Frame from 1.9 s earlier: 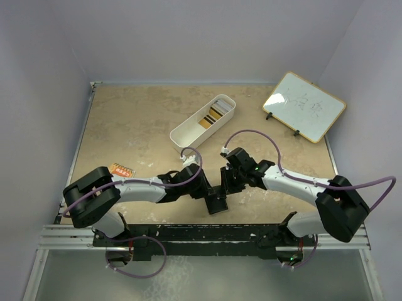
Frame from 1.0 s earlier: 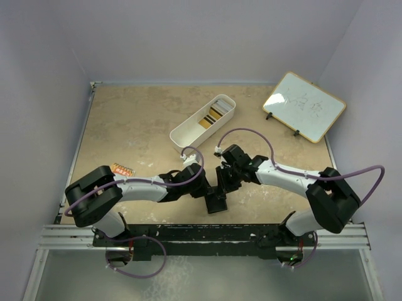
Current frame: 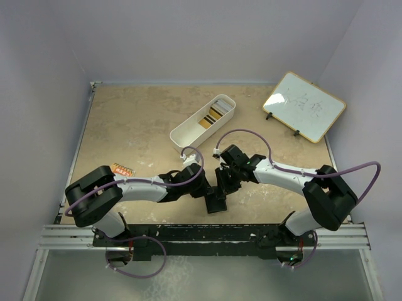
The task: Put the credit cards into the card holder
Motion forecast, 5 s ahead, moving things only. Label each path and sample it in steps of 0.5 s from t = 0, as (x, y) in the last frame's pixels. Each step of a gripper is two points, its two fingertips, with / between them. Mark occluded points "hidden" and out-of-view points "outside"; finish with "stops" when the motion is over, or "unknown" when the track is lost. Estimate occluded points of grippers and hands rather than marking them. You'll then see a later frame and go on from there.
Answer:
robot's left gripper: (212, 190)/(213, 190) (212, 190)/(213, 190) (212, 190)/(213, 190) (212, 190)/(213, 190) (212, 190)/(213, 190) (212, 190)/(213, 190) (212, 190)/(213, 190) (212, 190)/(213, 190) (213, 190)/(214, 190) (212, 190)/(213, 190) (190, 177)/(199, 173)

